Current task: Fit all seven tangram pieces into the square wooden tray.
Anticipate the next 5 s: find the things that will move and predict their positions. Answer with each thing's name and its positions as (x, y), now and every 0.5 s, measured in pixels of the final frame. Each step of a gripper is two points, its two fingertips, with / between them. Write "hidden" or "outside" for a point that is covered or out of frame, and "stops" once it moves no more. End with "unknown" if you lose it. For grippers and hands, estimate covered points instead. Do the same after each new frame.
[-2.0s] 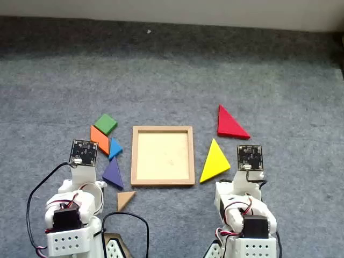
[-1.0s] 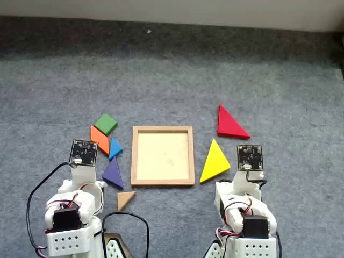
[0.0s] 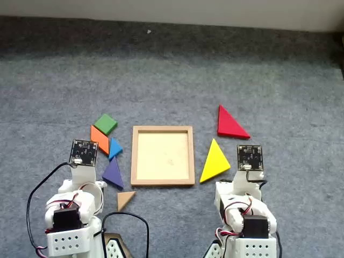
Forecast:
right gripper: (224, 181)/(229, 181) (224, 181)/(229, 181) (230, 182)/(234, 182) (250, 162)/(255, 162) (243, 145)/(249, 143) (234, 136)/(245, 132) (223, 134)/(240, 127) (215, 133)/(236, 123) stops

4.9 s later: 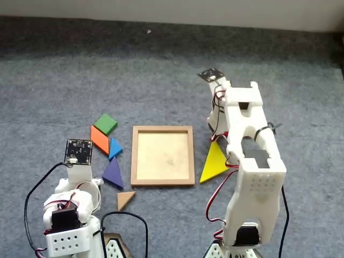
large red triangle: (230, 126) (231, 131) (232, 135) (230, 131) (228, 126) (226, 123) hidden (226, 121) stops
right gripper: (216, 134)/(235, 123) (218, 139)/(235, 127) (219, 144)/(235, 132) (213, 140)/(232, 128) (207, 135)/(229, 124) (203, 133)/(227, 122) (206, 136)/(230, 126) (208, 132)/(232, 124) (208, 128)/(233, 121) (209, 127)/(234, 121) (209, 123)/(235, 118)

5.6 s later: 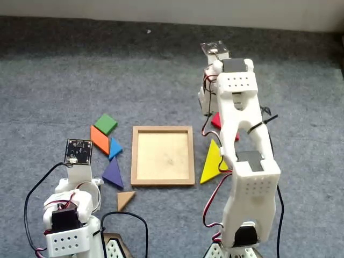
large red triangle: (226, 120) (226, 119) (227, 119) (227, 119) (228, 121) (236, 123) (238, 124) (238, 124) (238, 123) (230, 122) (206, 132)
right gripper: (209, 118)/(235, 114) (209, 122)/(235, 117) (208, 125)/(235, 120) (208, 128)/(235, 122) (208, 127)/(233, 119) (205, 120)/(232, 114) (217, 123)/(243, 117) (217, 133)/(245, 127) (221, 128)/(246, 121) (212, 130)/(237, 120) (189, 140)/(212, 130)

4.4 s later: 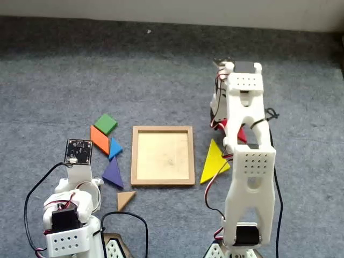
large red triangle: (235, 121) (210, 127) (189, 155) (186, 152) (186, 154) (180, 156) (179, 158) (178, 158) (176, 157) (177, 156) (181, 156)
right gripper: (217, 128)/(242, 119) (193, 134)/(217, 124) (171, 164)/(194, 153) (168, 157)/(193, 153) (168, 158)/(193, 156) (162, 162)/(187, 158) (161, 155)/(186, 152) (161, 159)/(185, 152) (160, 168)/(183, 155) (163, 170)/(185, 156) (171, 167)/(190, 155)

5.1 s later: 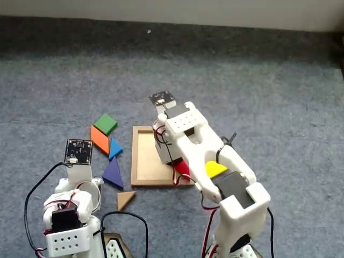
right gripper: (173, 166)/(191, 155) (173, 165)/(192, 153) (174, 164)/(193, 152) (197, 165)/(216, 155) (201, 156)/(222, 151) (199, 164)/(223, 162) (201, 168)/(226, 167) (201, 167)/(226, 167) (201, 168)/(225, 168) (200, 169)/(224, 169) (199, 170)/(223, 170)

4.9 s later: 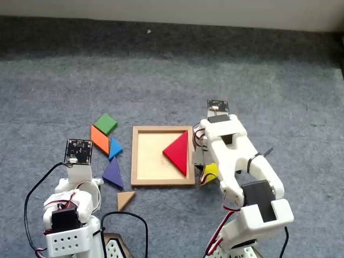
large yellow triangle: (214, 164) (212, 161) (212, 153) (212, 153) (212, 153) (212, 153) (210, 153) (199, 150) (177, 162) (166, 171) (164, 171)
right gripper: (199, 170)/(224, 170) (197, 170)/(221, 168) (198, 161)/(223, 159) (198, 161)/(223, 156) (198, 162)/(222, 154) (198, 163)/(222, 154) (199, 161)/(222, 153) (190, 160)/(211, 149) (173, 173)/(186, 156) (165, 178)/(174, 159) (162, 172)/(175, 154)

